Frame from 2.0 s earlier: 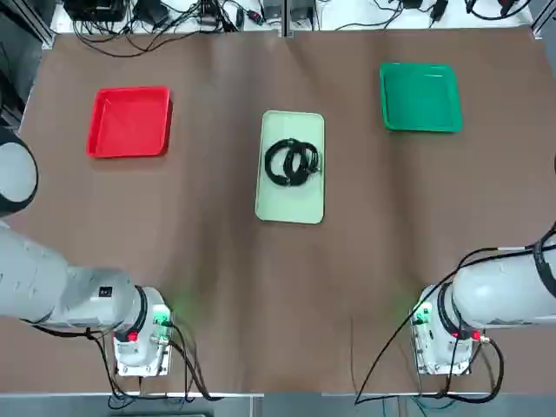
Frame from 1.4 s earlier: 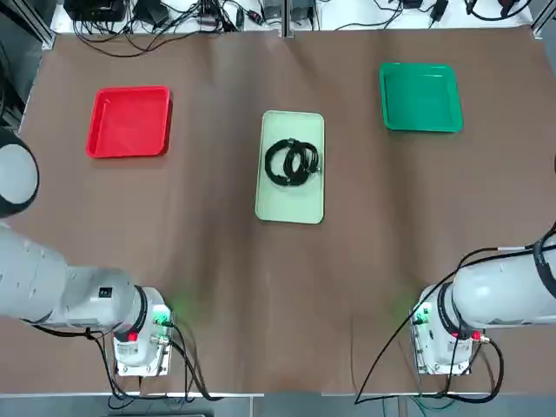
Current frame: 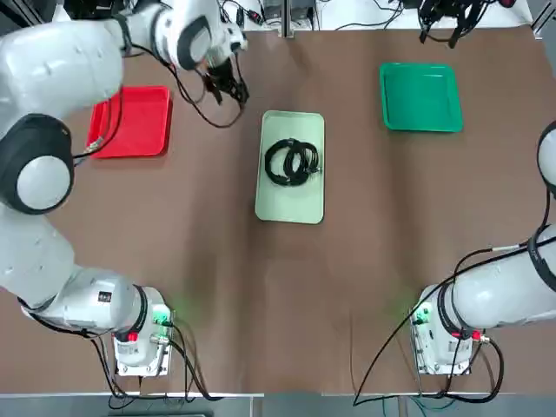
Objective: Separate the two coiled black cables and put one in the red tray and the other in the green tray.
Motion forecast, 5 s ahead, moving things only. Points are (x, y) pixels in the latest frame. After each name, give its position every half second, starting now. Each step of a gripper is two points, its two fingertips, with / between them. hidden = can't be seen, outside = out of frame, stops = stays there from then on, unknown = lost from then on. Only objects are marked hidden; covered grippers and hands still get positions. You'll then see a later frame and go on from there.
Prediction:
large black coiled cable: (288, 162) (288, 162) (288, 162) (288, 162) (288, 160) (288, 157) (289, 149) (290, 137) (304, 114) (312, 100) (318, 91)
small black coiled cable: (301, 161) (301, 161) (301, 161) (301, 160) (301, 157) (301, 153) (302, 145) (301, 136) (316, 113) (326, 98) (333, 89)
left gripper: (221, 103)/(243, 106) (255, 134)/(274, 138) (267, 145)/(282, 148) (272, 151)/(283, 150) (273, 151)/(281, 150) (273, 151)/(280, 150) (275, 140)/(280, 138) (280, 123)/(285, 120) (287, 100)/(292, 96) (292, 86)/(298, 83) (296, 80)/(302, 76)
right gripper: (421, 43)/(451, 48) (409, 46)/(433, 62) (397, 52)/(419, 71) (383, 62)/(404, 83) (378, 68)/(398, 90) (372, 74)/(392, 97) (368, 73)/(386, 98) (366, 70)/(383, 96) (358, 67)/(374, 94) (356, 71)/(370, 97) (358, 80)/(369, 103)

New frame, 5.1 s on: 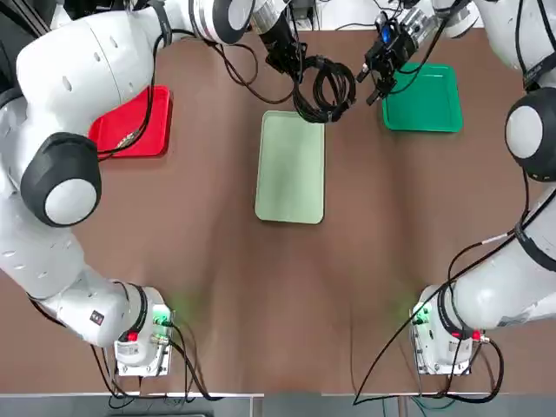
large black coiled cable: (319, 89) (319, 89) (319, 89) (318, 89) (317, 89) (316, 89) (287, 85) (240, 79) (182, 69) (142, 80) (128, 96)
small black coiled cable: (334, 87) (334, 87) (334, 87) (338, 86) (348, 83) (358, 81) (378, 81) (406, 83) (413, 85) (415, 96) (416, 101)
left gripper: (297, 78)/(302, 75) (297, 78)/(302, 75) (297, 78)/(302, 75) (297, 78)/(302, 75) (296, 78)/(301, 74) (295, 77)/(300, 74) (267, 72)/(272, 69) (220, 63)/(226, 60) (161, 58)/(166, 55) (121, 68)/(126, 64) (109, 83)/(113, 79)
right gripper: (358, 82)/(369, 104) (355, 84)/(363, 101) (352, 87)/(357, 97) (354, 87)/(357, 92) (363, 82)/(367, 87) (372, 77)/(377, 81) (392, 76)/(397, 80) (419, 77)/(424, 81) (425, 79)/(429, 83) (431, 82)/(440, 85) (444, 70)/(459, 70)

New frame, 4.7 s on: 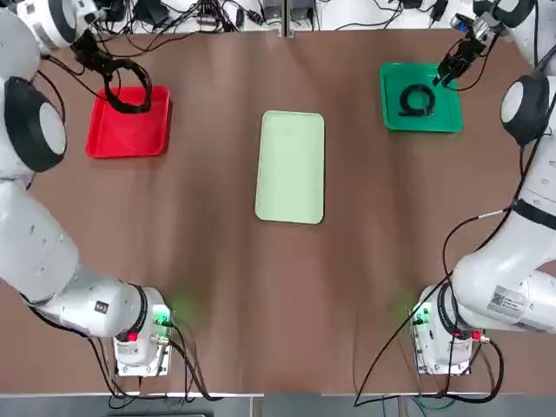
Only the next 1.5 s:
large black coiled cable: (128, 86) (128, 103) (129, 113) (130, 116)
left gripper: (108, 73)/(112, 69) (110, 90)/(114, 85) (93, 81)/(109, 82) (79, 44)/(105, 47)
right gripper: (434, 83)/(445, 86) (452, 60)/(468, 60) (472, 31)/(495, 31) outside

